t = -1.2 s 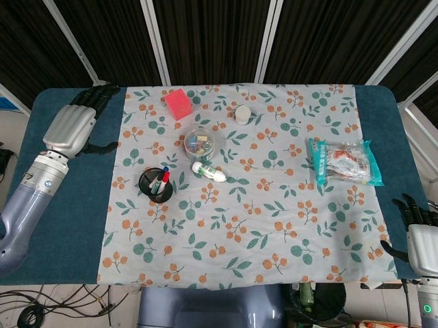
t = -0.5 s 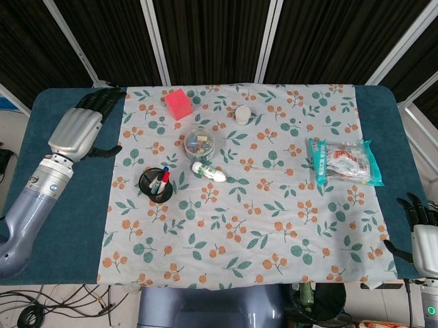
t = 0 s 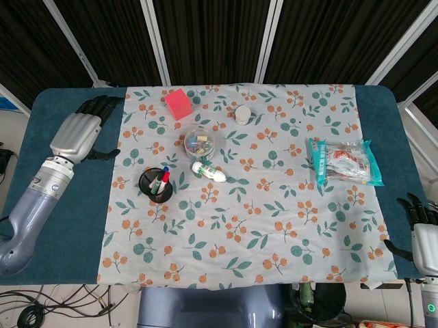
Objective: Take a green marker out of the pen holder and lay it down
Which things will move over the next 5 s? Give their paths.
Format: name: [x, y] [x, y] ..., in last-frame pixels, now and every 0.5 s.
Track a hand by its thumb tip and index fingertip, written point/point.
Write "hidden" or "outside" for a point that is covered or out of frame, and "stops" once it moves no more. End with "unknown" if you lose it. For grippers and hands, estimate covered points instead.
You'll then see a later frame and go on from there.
green marker: [156, 185] [156, 185] [156, 185] [156, 185] [156, 185] [156, 185] [156, 185] [156, 185] [154, 181] [137, 163] [115, 159]
left robot hand: [120, 151]/[124, 99] [135, 169]/[132, 133] [146, 184]/[147, 161] [157, 180]/[155, 165] [157, 181]/[162, 165] [159, 182]/[161, 173] [159, 182]/[161, 175] [161, 182]/[162, 176] [158, 178]/[159, 173] [139, 163]/[140, 159] [114, 161]/[114, 157]
right robot hand: [385, 240]/[397, 199] [386, 241]/[398, 200] [387, 241]/[400, 200] [388, 241]/[400, 199] [389, 240]/[402, 199] [390, 240]/[404, 199] [391, 240]/[405, 199] [391, 240]/[406, 199] stops

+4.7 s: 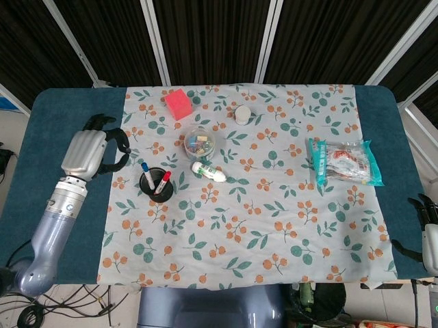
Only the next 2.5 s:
green marker: [127, 153] [107, 163] [115, 176] [127, 192] [136, 202] [140, 206]
blue-capped marker: [149, 177] [162, 178] [159, 175] stops
left robot hand: [127, 155]/[129, 151] [105, 165]/[105, 161] [116, 178]/[116, 174] [129, 192]/[130, 188] [110, 200]/[120, 170] [73, 209]/[71, 166]

